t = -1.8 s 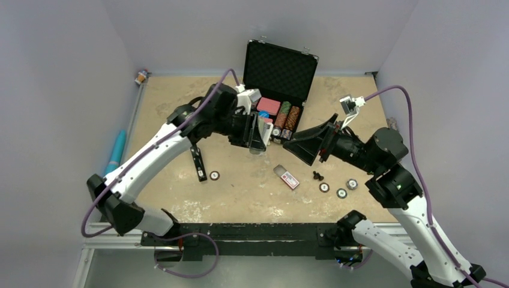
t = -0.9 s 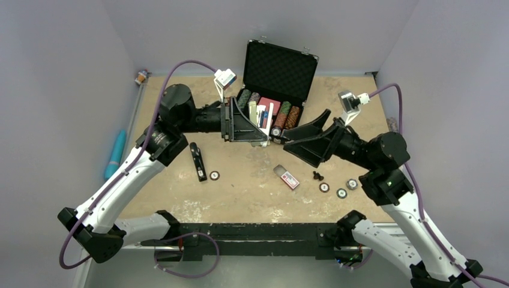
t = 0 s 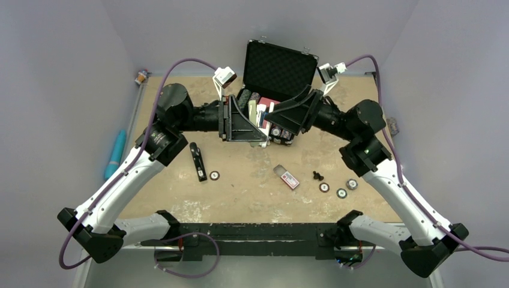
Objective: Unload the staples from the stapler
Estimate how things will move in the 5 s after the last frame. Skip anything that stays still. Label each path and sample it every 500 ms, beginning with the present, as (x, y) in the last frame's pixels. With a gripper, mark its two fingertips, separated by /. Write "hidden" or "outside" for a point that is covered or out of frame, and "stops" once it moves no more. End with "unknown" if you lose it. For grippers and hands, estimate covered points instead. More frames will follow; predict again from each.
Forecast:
pale green and white stapler: (259, 124) (259, 124) (261, 129) (253, 147) (251, 156) (251, 163) (251, 164) (251, 164) (252, 166) (254, 156) (256, 147)
robot's left gripper: (266, 136)/(266, 136) (266, 137)/(266, 136) (263, 139)/(266, 139) (232, 152)/(244, 152) (225, 150)/(234, 149) (243, 151)/(243, 151) (245, 157)/(245, 157) (244, 162)/(244, 162) (241, 173)/(241, 173) (234, 188)/(234, 188) (222, 182)/(239, 175)
robot's right gripper: (265, 115)/(266, 108) (256, 116)/(257, 113) (259, 120)/(259, 118) (256, 135)/(258, 134) (251, 144)/(255, 145) (249, 154)/(254, 155) (247, 155)/(252, 156) (248, 153)/(253, 154) (248, 156)/(253, 157) (249, 148)/(254, 149) (250, 138)/(255, 139)

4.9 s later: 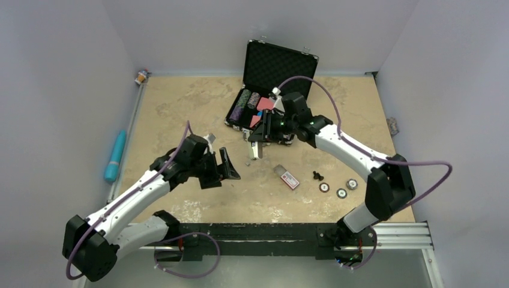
pale green and white stapler: (255, 148) (258, 140) (258, 133) (256, 127) (248, 126) (246, 127) (240, 133) (231, 140) (225, 149) stops
robot's left gripper: (222, 184)/(239, 177) (230, 156)/(245, 155) (238, 135)/(246, 141) (249, 129)/(252, 135) (254, 131)/(257, 135) (255, 135)/(256, 136) (249, 139)/(253, 140) (229, 148)/(236, 146) (221, 155)/(228, 153) stops
robot's right gripper: (250, 139)/(254, 140) (253, 133)/(257, 134) (258, 124)/(259, 124) (252, 118)/(252, 117) (245, 117)/(244, 117) (243, 119)/(243, 118) (251, 116)/(263, 117) (268, 140)/(284, 143) (276, 146)/(294, 148) (278, 148)/(297, 150) (274, 145)/(294, 146)

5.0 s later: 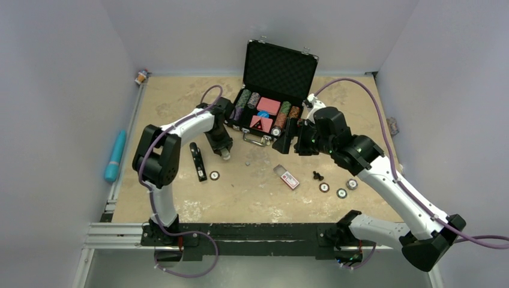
robot's left gripper: (221, 155)/(227, 152) (214, 157)/(234, 148) (208, 144)/(230, 136) (186, 172)/(211, 167) (182, 176)/(207, 173) (183, 175)/(207, 172) (179, 174)/(204, 172) (175, 172)/(200, 170) stops
robot's right gripper: (274, 145)/(294, 146) (274, 145)/(294, 145) (275, 156)/(295, 155) (260, 172)/(278, 169) (247, 158)/(263, 154) (246, 155)/(262, 150) (247, 156)/(261, 149) (241, 162)/(254, 155) (240, 163)/(252, 158) stops

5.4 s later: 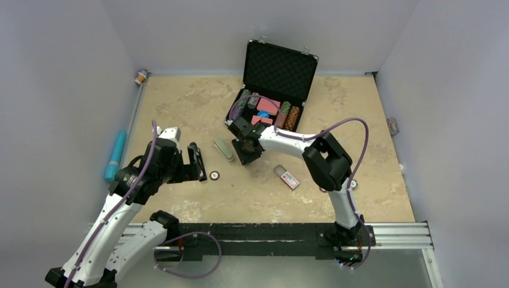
robot's left gripper: (175, 172)/(200, 170) (175, 172)/(200, 170) (175, 172)/(200, 170) (175, 172)/(200, 170) (175, 173)/(200, 170) (176, 173)/(201, 170) (176, 173)/(201, 170) (176, 173)/(201, 170) (176, 173)/(201, 170) (177, 172)/(202, 171) (217, 165)/(234, 169)
robot's right gripper: (244, 164)/(249, 162) (244, 165)/(248, 163) (245, 165)/(248, 164) (242, 161)/(244, 160) (258, 160)/(260, 159) (274, 171)/(277, 171) (281, 165)/(283, 165) (280, 168)/(283, 168) (277, 169)/(287, 169) (277, 157)/(293, 157) (292, 144)/(310, 146)

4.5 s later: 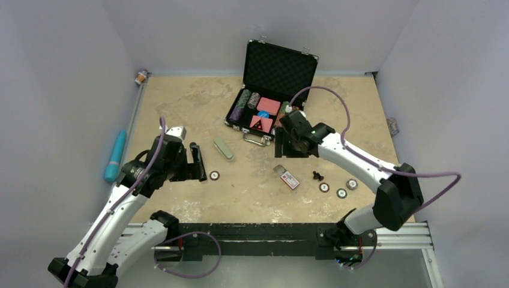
small silver staple strip: (280, 169) (280, 169) (280, 169) (280, 169) (281, 170) (269, 170) (255, 171) (248, 172) stops
red and white staple box: (286, 177) (286, 177) (286, 177) (286, 177) (287, 177) (276, 176) (263, 176) (256, 176) stops
robot's left gripper: (177, 172)/(202, 171) (220, 164)/(237, 169) (263, 158)/(273, 162) (274, 165)/(280, 168) (275, 166)/(278, 168) (273, 169)/(273, 169) (249, 168)/(249, 168) (234, 169)/(245, 171) (229, 166)/(229, 166) (234, 171)/(234, 171) (239, 172)/(239, 172)
robot's right gripper: (277, 155)/(294, 155) (291, 143)/(310, 145) (297, 140)/(315, 143) (299, 145)/(317, 149) (299, 145)/(316, 149) (298, 147)/(315, 150) (292, 146)/(309, 149) (290, 162)/(304, 164) (282, 175)/(285, 175) (273, 184)/(276, 184) (272, 183)/(273, 183)

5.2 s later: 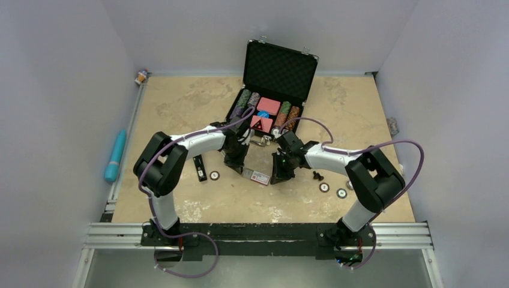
robot's left gripper: (241, 172)/(241, 172) (244, 174)/(244, 174) (245, 175)/(245, 175) (246, 175)/(246, 175) (248, 177)/(248, 177) (248, 177)/(248, 177) (248, 177)/(248, 177) (235, 171)/(249, 175) (219, 143)/(238, 149) (184, 148)/(208, 154) (184, 160)/(207, 165)
robot's right gripper: (271, 182)/(272, 182) (270, 180)/(270, 180) (270, 180)/(270, 180) (270, 179)/(270, 179) (269, 179)/(269, 179) (268, 177)/(268, 177) (268, 175)/(268, 175) (268, 167)/(276, 166) (267, 131)/(285, 128) (295, 117)/(317, 116) (300, 149)/(318, 150)

